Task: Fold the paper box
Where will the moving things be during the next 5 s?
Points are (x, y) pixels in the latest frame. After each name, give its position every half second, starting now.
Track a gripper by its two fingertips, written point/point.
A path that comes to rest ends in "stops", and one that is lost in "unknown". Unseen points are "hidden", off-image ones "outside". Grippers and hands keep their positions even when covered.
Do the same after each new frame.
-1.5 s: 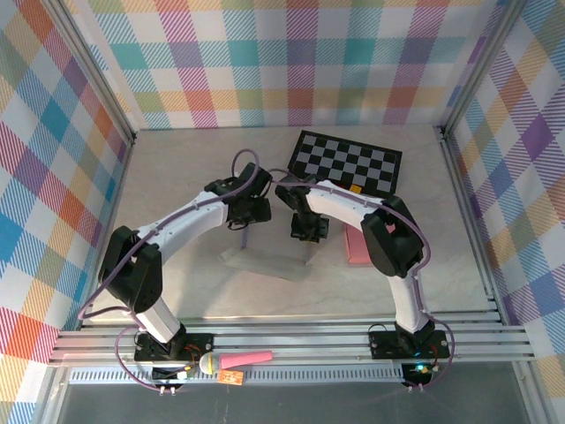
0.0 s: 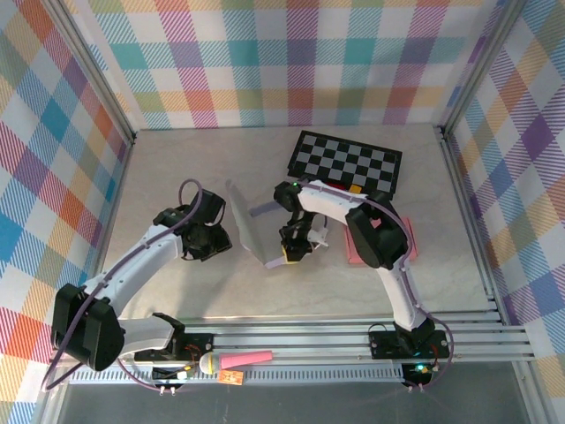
lavender paper box: (263, 230) (262, 228) (261, 226) (260, 224) (259, 222) (258, 216) stops
robot's left gripper: (213, 251)/(224, 246) (223, 244)/(231, 239) (224, 235)/(232, 230) (226, 228)/(232, 223) (244, 213)/(250, 208) (240, 193)/(248, 188) (190, 178)/(202, 172) (182, 226)/(195, 221) (182, 231)/(195, 226) stops
robot's right gripper: (289, 263)/(290, 264) (269, 247)/(280, 267) (283, 196)/(300, 214) (271, 206)/(291, 214) (259, 238)/(276, 248) (262, 236)/(281, 248) (292, 164)/(307, 159) (283, 180)/(293, 166) (273, 189)/(280, 175) (272, 180)/(275, 175) (271, 182)/(271, 182)

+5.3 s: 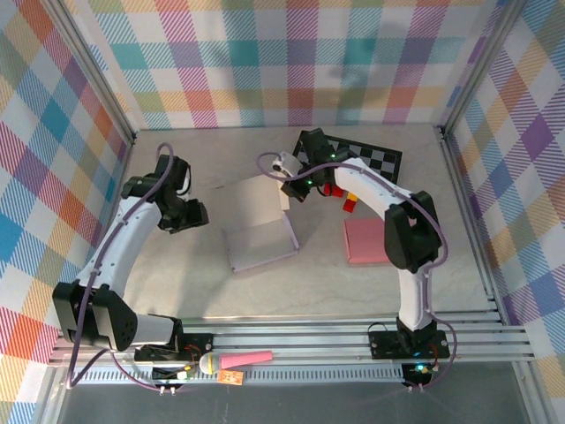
lavender paper box: (256, 223) (262, 227) (262, 226) (258, 222) (256, 206) (255, 198) (255, 202) (256, 205) (261, 207) (263, 209) (263, 213)
robot's left gripper: (187, 226)/(202, 222) (206, 217)/(220, 217) (216, 211)/(225, 211) (219, 208)/(220, 208) (216, 188)/(216, 188) (222, 184)/(222, 183) (223, 188)/(223, 188) (221, 197)/(221, 196) (225, 198)/(226, 198) (227, 199)/(227, 199) (230, 200)/(230, 200)
robot's right gripper: (283, 190)/(283, 189) (293, 197)/(293, 196) (293, 196)/(294, 195) (291, 194)/(292, 193) (285, 177)/(285, 177) (284, 175)/(284, 175) (283, 181)/(284, 181) (284, 198)/(293, 197) (279, 211)/(299, 217) (303, 147)/(318, 161) (285, 180)/(297, 191)

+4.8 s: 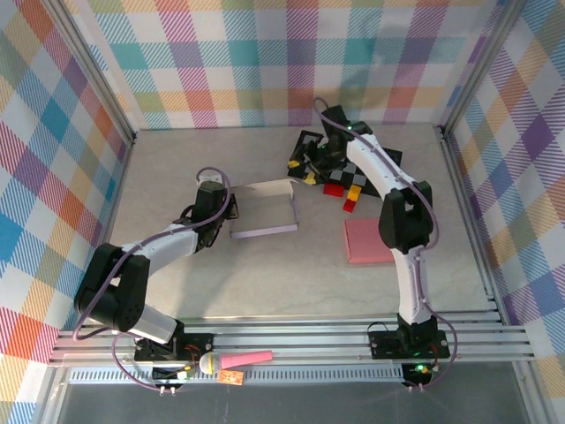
lavender paper box: (263, 209) (263, 218) (263, 224) (263, 226) (266, 226) (267, 228) (268, 230) (269, 231) (270, 234) stops
robot's left gripper: (228, 199)/(228, 199) (231, 202)/(231, 202) (231, 224)/(237, 222) (233, 241)/(242, 236) (206, 239)/(223, 226) (224, 213)/(238, 208) (226, 236)/(240, 231) (235, 234)/(241, 231) (239, 237)/(240, 237) (240, 245)/(240, 245) (236, 247)/(236, 247)
robot's right gripper: (291, 167)/(303, 179) (285, 192)/(294, 200) (287, 213)/(293, 217) (290, 221)/(295, 224) (293, 221)/(298, 224) (296, 220)/(302, 222) (295, 221)/(305, 223) (294, 234)/(309, 238) (295, 230)/(305, 234) (298, 221)/(313, 226) (296, 224)/(311, 230)

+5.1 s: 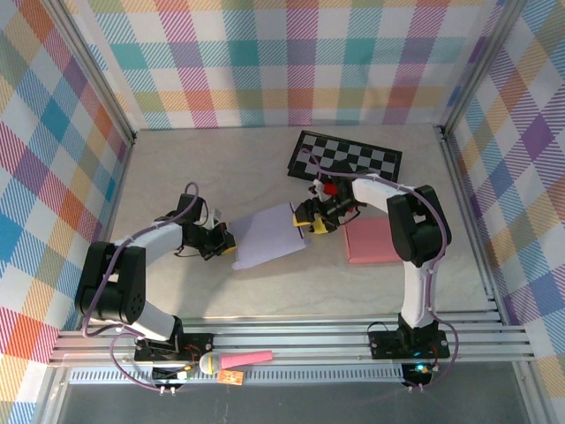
lavender paper box: (267, 236) (266, 235) (276, 230) (279, 235) (282, 240) (285, 241) (285, 243) stops
robot's left gripper: (235, 247)/(235, 247) (234, 247)/(234, 247) (236, 205)/(250, 205) (260, 230)/(271, 255) (260, 235)/(267, 261) (270, 239)/(275, 256) (271, 242)/(274, 251) stops
robot's right gripper: (295, 225)/(309, 231) (282, 228)/(293, 234) (288, 223)/(296, 232) (300, 232)/(306, 243) (303, 235)/(309, 246) (303, 233)/(312, 250) (317, 210)/(326, 229) (332, 201)/(341, 203) (313, 219)/(324, 214) (312, 224)/(322, 217) (315, 221)/(326, 213)

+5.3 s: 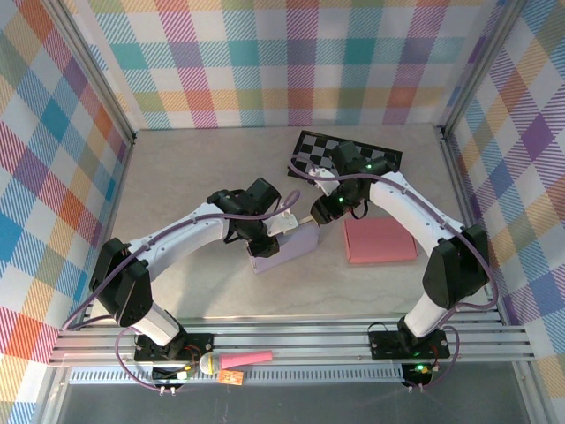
robot's left gripper: (270, 243)/(273, 250) (270, 243)/(273, 250) (270, 242)/(273, 249) (270, 243)/(273, 249) (270, 242)/(273, 249) (271, 241)/(274, 248) (271, 240)/(274, 246) (271, 239)/(274, 246) (259, 223)/(271, 237) (246, 221)/(258, 227) (230, 240)/(238, 241)
robot's right gripper: (316, 218)/(325, 211) (318, 217)/(323, 213) (318, 218)/(321, 215) (317, 219)/(320, 216) (317, 218)/(319, 216) (317, 217)/(318, 216) stops

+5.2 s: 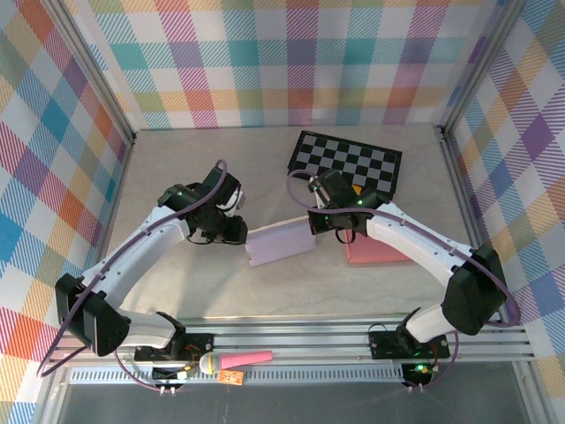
robot's left gripper: (232, 237)/(241, 238) (237, 233)/(243, 234) (234, 234)/(244, 235) (237, 240)/(246, 241) (239, 240)/(242, 241) (243, 240)/(243, 240) (245, 240)/(246, 240) (245, 241)/(245, 241) stops
robot's right gripper: (315, 219)/(315, 219) (315, 220)/(316, 220) (316, 220)/(316, 220) (316, 220)/(316, 220) (316, 220)/(316, 220) (316, 220)/(316, 220) (316, 220)/(317, 220) (315, 220)/(316, 220) (316, 222)/(316, 221) (311, 228)/(332, 232) (313, 212)/(323, 234)

